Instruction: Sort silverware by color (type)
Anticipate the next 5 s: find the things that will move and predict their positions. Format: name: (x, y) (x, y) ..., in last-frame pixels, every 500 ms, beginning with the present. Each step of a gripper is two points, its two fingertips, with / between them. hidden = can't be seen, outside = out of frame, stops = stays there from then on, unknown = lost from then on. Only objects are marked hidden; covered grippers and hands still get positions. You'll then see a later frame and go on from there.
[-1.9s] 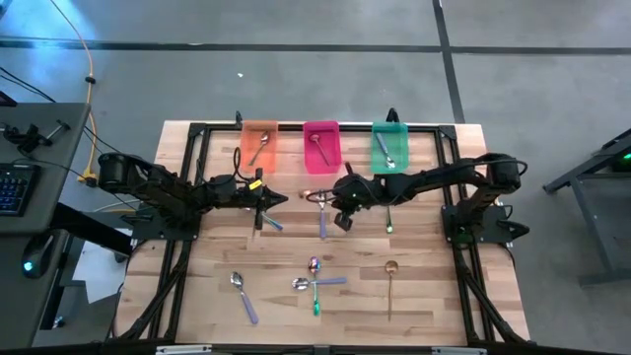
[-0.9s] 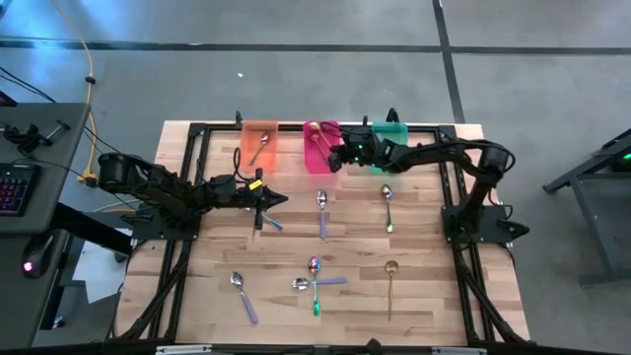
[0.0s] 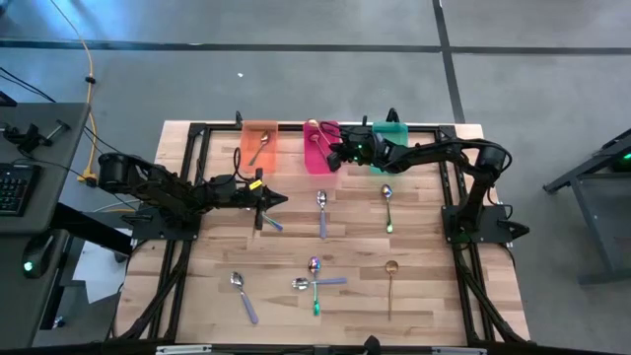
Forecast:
gold spoon: (321, 136) (322, 140) (323, 145) (323, 150) stops
robot's left gripper: (288, 199)/(288, 199) (288, 200)/(288, 200) (288, 200)/(288, 200) (288, 201)/(288, 201) (299, 192)/(299, 192) (302, 171)/(302, 171) (309, 154)/(309, 154) (306, 144)/(306, 144) (303, 154)/(303, 154) (295, 159)/(295, 159) (294, 179)/(294, 179)
robot's right gripper: (330, 146)/(330, 146) (331, 149)/(331, 149) (330, 150)/(332, 148) (343, 149)/(344, 149) (352, 160)/(353, 160) (349, 160)/(349, 160) (353, 158)/(353, 158) (349, 163)/(349, 163) (341, 161)/(341, 161) (339, 160)/(339, 160) (335, 162)/(335, 162)

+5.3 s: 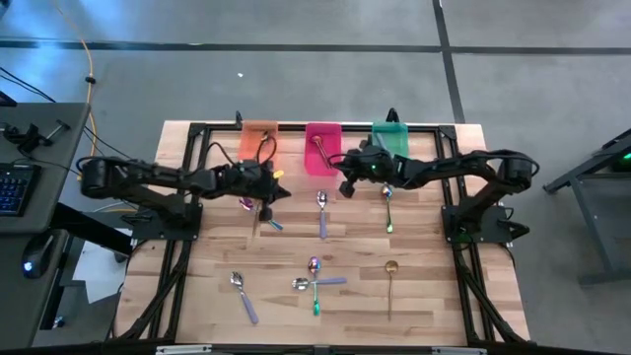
iridescent spoon: (260, 213) (260, 213) (260, 213) (261, 213) (262, 214) (262, 209) (261, 181) (260, 154) (259, 137) stops
robot's left gripper: (291, 195)/(291, 195) (279, 214)/(279, 216) (264, 218)/(263, 224) (264, 214)/(262, 222) (262, 214)/(260, 222) (264, 216)/(264, 217) (270, 213)/(270, 214) (272, 163)/(272, 163) (265, 136)/(265, 136) stops
robot's right gripper: (334, 165)/(334, 165) (336, 186)/(336, 186) (338, 195)/(338, 195) stops

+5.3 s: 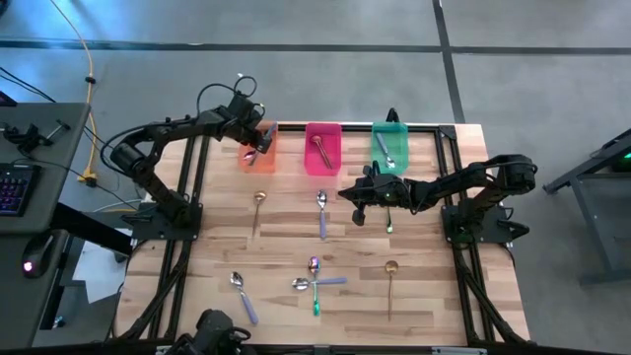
robot's left gripper: (262, 141)/(262, 141) (260, 135)/(263, 137) (278, 133)/(279, 135) (294, 170)/(294, 170) (292, 181)/(292, 181) stops
robot's right gripper: (338, 194)/(338, 194) (338, 194)/(338, 194) (338, 194)/(338, 194) (338, 193)/(338, 193) (355, 180)/(357, 178) (367, 189)/(372, 182) (367, 191)/(371, 184) (365, 195)/(369, 188) (355, 218)/(357, 210) (339, 258)/(340, 249) (334, 284)/(334, 270)

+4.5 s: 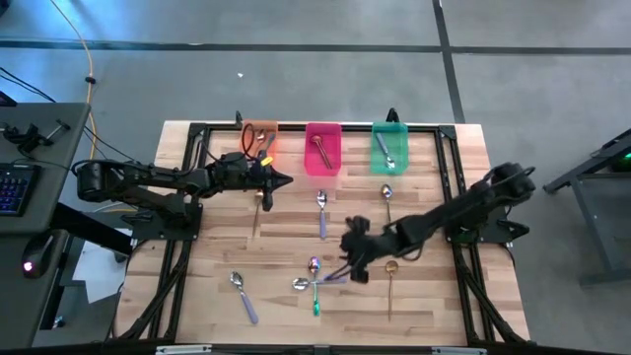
silver spoon with lavender handle: (318, 282) (318, 282) (318, 280) (322, 265) (338, 209) (369, 163) (393, 142) (391, 148) (389, 151) stops
robot's left gripper: (293, 180)/(293, 180) (294, 182)/(294, 183) (295, 186)/(295, 186) (295, 187)/(295, 188) (295, 187)/(295, 188) (293, 176)/(293, 176) (288, 158)/(288, 158) (287, 158)/(287, 159) (292, 173)/(292, 173) (292, 204)/(292, 204) (274, 222)/(272, 228)
robot's right gripper: (339, 258)/(340, 249) (334, 284)/(334, 270) (340, 284)/(339, 272) (337, 272)/(337, 269) (342, 223)/(342, 221) (389, 162)/(391, 161) (398, 162)/(401, 161) (395, 161)/(400, 159) (372, 149)/(374, 148) (352, 166)/(352, 166) (354, 171)/(354, 171)

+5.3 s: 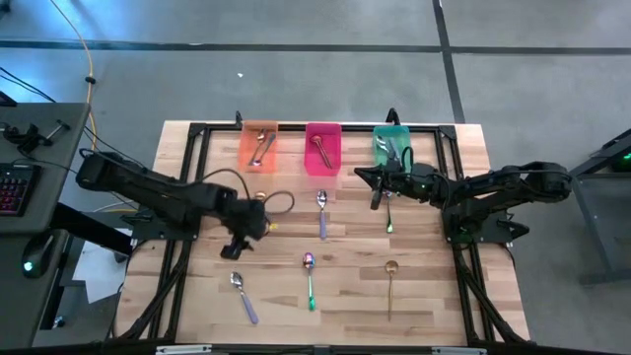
silver spoon with lavender handle: (244, 298) (244, 298) (244, 298) (244, 298) (247, 292) (264, 263) (289, 219) (303, 186) (319, 170) (337, 158) (362, 141)
robot's left gripper: (257, 241)/(253, 250) (257, 264)/(252, 272) (250, 274)/(246, 282) (247, 291)/(241, 300) (242, 288)/(239, 294) (257, 262)/(256, 263) (289, 227)/(290, 227) (303, 186)/(303, 186) (312, 183)/(312, 183) (310, 168)/(310, 169) (307, 158)/(308, 163)
robot's right gripper: (354, 171)/(354, 171) (355, 169)/(355, 169) (356, 166)/(356, 166) (356, 165)/(356, 165) (356, 166)/(356, 166) (356, 166)/(356, 166) (355, 169)/(355, 169) (335, 176)/(338, 169) (308, 166)/(311, 160) (313, 156)/(313, 156) (348, 128)/(348, 127)

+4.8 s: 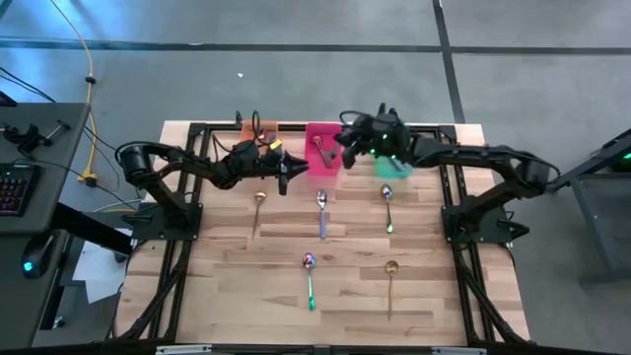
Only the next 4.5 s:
silver spoon with lavender handle: (347, 150) (379, 139) (392, 146) (385, 151) stops
robot's left gripper: (308, 163)/(309, 167) (306, 158)/(307, 161) (307, 159)/(307, 160) (307, 159)/(307, 159) (307, 160)/(307, 160) (307, 161)/(307, 161) (307, 161)/(307, 161) (307, 159)/(307, 160) (303, 170)/(303, 170) (278, 181)/(278, 181)
robot's right gripper: (335, 137)/(335, 137) (372, 124)/(372, 124) (394, 137)/(394, 137) (386, 145)/(390, 143) (382, 139)/(385, 137) (378, 188)/(379, 188) (387, 251)/(392, 249) (386, 273)/(396, 271) (347, 234)/(348, 234) (335, 181)/(335, 181)

